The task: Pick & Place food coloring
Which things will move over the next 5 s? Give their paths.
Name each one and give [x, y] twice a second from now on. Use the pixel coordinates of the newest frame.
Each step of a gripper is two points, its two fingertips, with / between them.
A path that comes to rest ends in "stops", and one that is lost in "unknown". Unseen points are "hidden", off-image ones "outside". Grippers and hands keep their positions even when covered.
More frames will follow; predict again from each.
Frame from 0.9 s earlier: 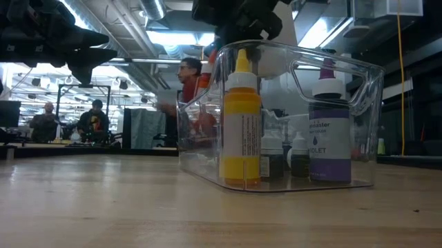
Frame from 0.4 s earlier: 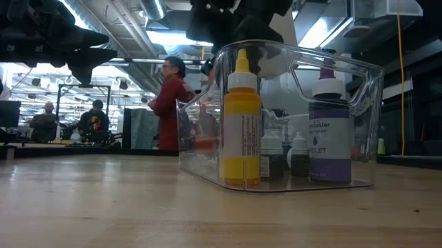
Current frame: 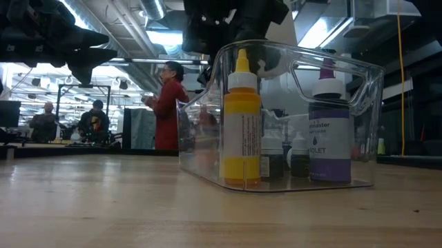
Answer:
robot's right gripper: [212, 121]/[205, 123] [208, 116]/[200, 119] [204, 15]/[199, 25] [239, 14]/[239, 15] outside [378, 15]/[378, 15] [387, 26]/[387, 26] [364, 60]/[364, 60] [342, 68]/[342, 68] [344, 71]/[342, 72] [353, 62]/[350, 63]

